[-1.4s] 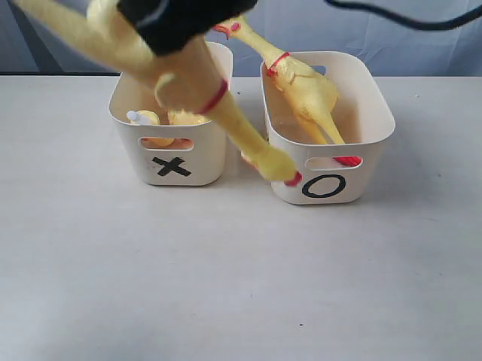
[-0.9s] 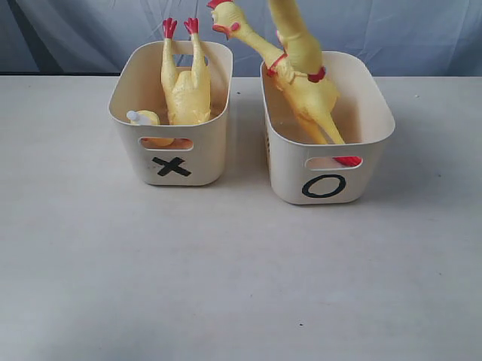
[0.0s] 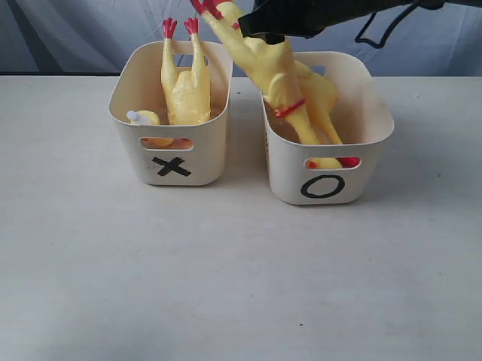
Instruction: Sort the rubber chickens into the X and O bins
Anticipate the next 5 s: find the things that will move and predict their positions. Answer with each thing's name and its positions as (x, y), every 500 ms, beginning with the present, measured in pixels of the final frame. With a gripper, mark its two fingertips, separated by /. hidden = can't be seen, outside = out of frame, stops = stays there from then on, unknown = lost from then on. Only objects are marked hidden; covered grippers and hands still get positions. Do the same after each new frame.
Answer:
robot's right gripper: (247, 29)/(279, 17) outside outside outside outside outside outside outside stops

